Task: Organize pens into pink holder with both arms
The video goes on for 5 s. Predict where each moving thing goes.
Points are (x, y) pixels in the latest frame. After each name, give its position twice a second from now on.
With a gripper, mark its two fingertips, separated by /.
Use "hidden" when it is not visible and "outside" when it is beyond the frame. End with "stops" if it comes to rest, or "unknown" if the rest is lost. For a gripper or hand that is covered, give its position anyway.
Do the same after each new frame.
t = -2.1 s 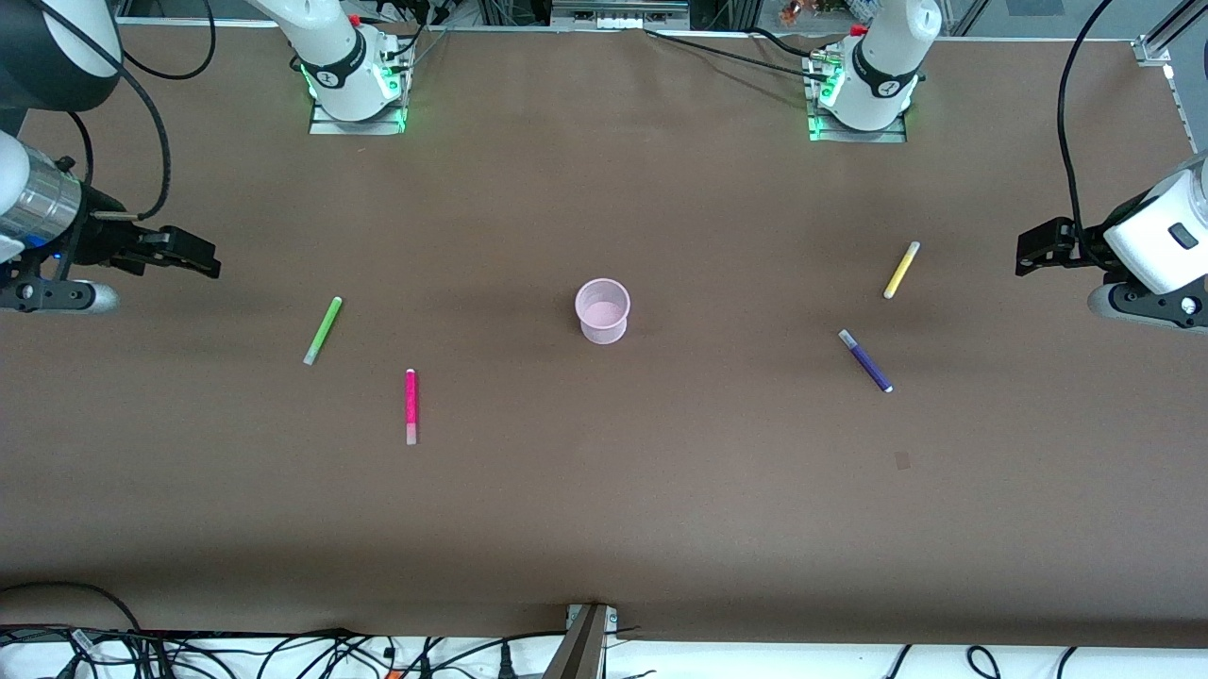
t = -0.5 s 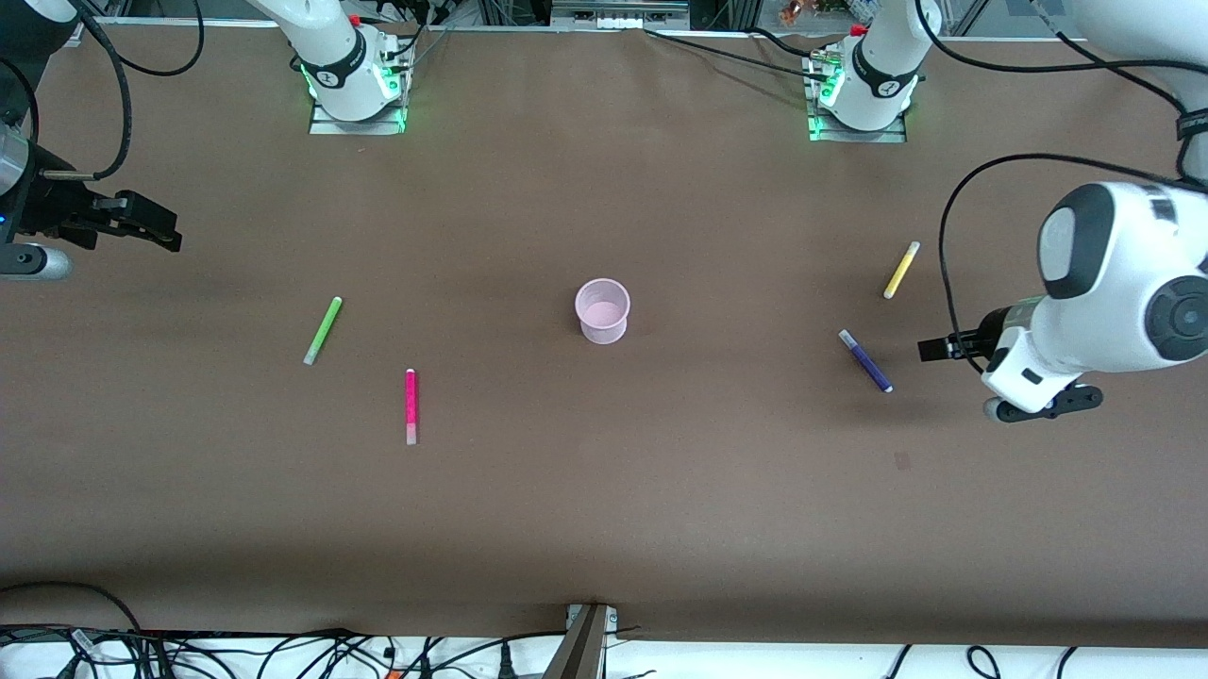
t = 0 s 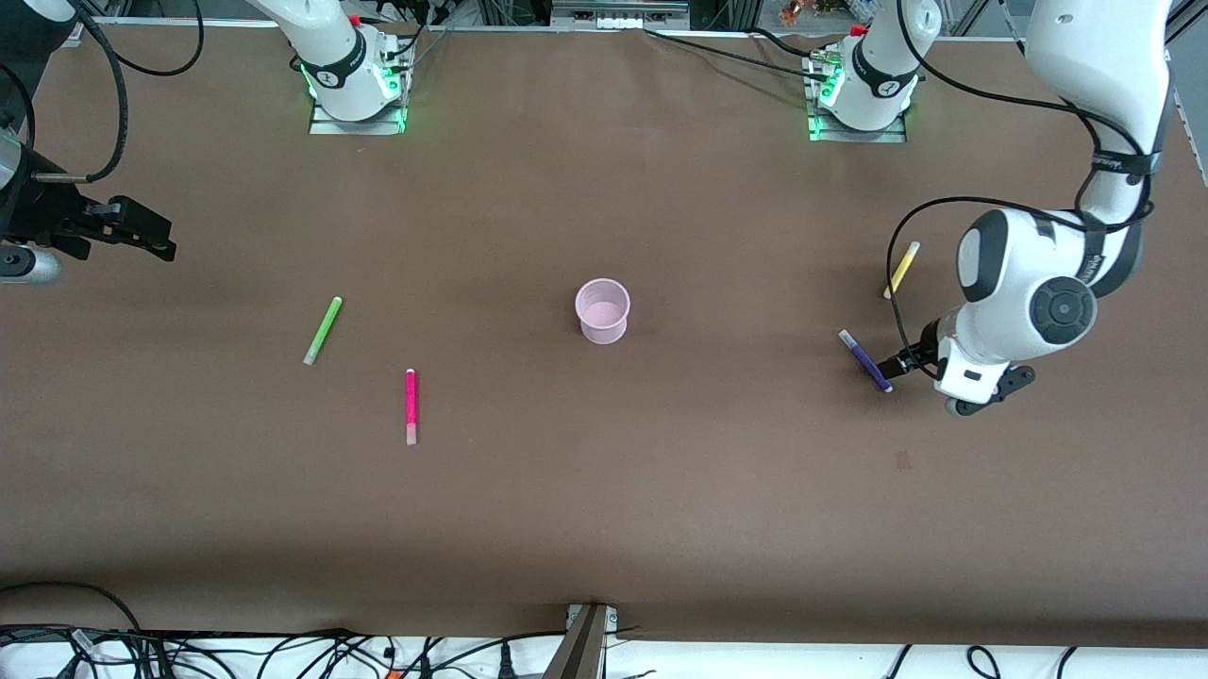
purple pen: (864, 360) (864, 360) (864, 360) (867, 363) (863, 364) (826, 348) (717, 317) (669, 313) (648, 305) (636, 311) (618, 312)
robot's left gripper: (883, 368)/(927, 344) (868, 376)/(907, 351) (861, 380)/(893, 358) (860, 376)/(880, 363) (870, 379)/(877, 374) (834, 364)/(841, 357) (724, 327)/(729, 318) (673, 318)/(677, 310) (659, 306)/(662, 299) (645, 311)/(648, 304) (633, 304)/(637, 298)
robot's right gripper: (92, 252)/(169, 254) (93, 255)/(171, 257) (98, 262)/(175, 263) (106, 262)/(183, 263) (117, 262)/(195, 261) (126, 263)/(204, 260) (131, 263)/(208, 260) (141, 268)/(217, 264) (158, 282)/(231, 279) (177, 291)/(247, 289) (242, 339)/(304, 336)

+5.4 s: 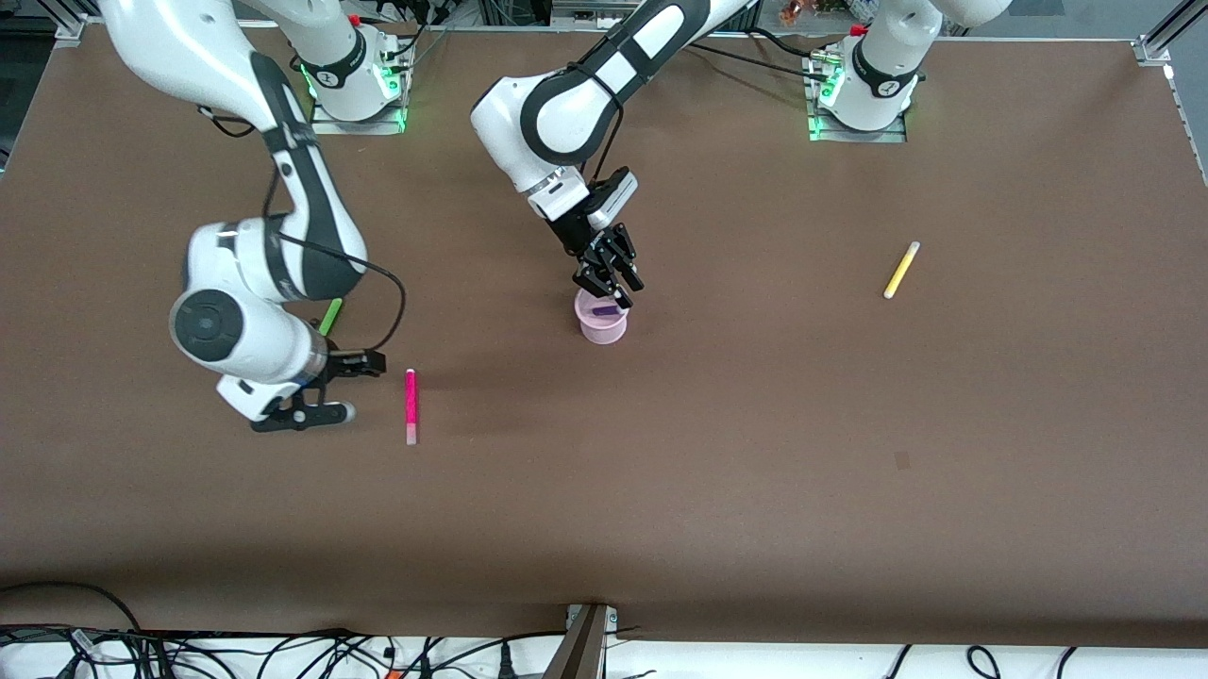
pink pen: (411, 405) (411, 405) (411, 405) (411, 405) (408, 405) (433, 391) (499, 354) (564, 316) (609, 291) stops
robot's left gripper: (627, 307)/(636, 291) (627, 322)/(649, 285) (702, 340)/(729, 287) (828, 344)/(879, 298) (928, 328)/(997, 308) (964, 301)/(1035, 302) (969, 286)/(1040, 288) (977, 284)/(1048, 286) stops
robot's right gripper: (319, 378)/(374, 372) (371, 381)/(419, 380) (380, 375)/(417, 375) (392, 376)/(421, 375) (405, 376)/(413, 376) (420, 356)/(429, 356) (494, 315)/(501, 318) (594, 265)/(601, 272) (641, 238)/(647, 244) (639, 238)/(646, 244) (625, 246)/(632, 252)

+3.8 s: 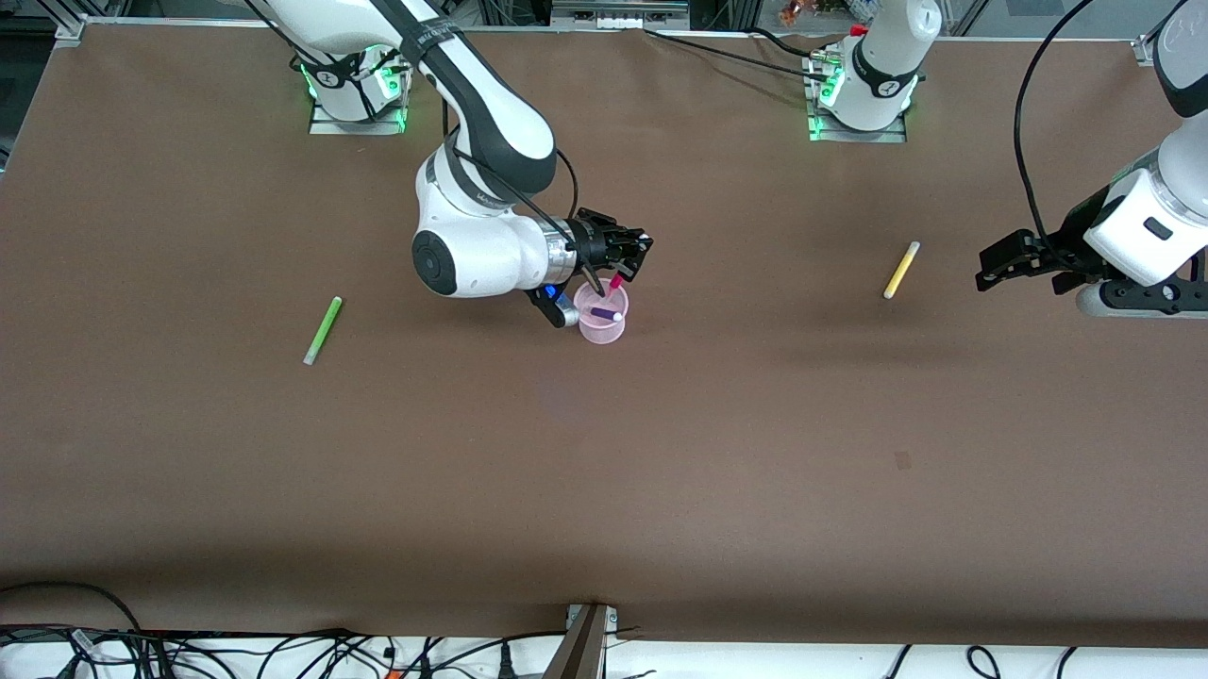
robot's right gripper: (641, 237)/(647, 243) (641, 235)/(648, 242) (631, 244)/(638, 250) (616, 252)/(624, 258) (602, 255)/(630, 278) (504, 296)/(548, 323) (335, 285)/(390, 296) (196, 236)/(268, 231) (170, 238)/(242, 230) (166, 240)/(239, 232) (139, 244)/(211, 235)

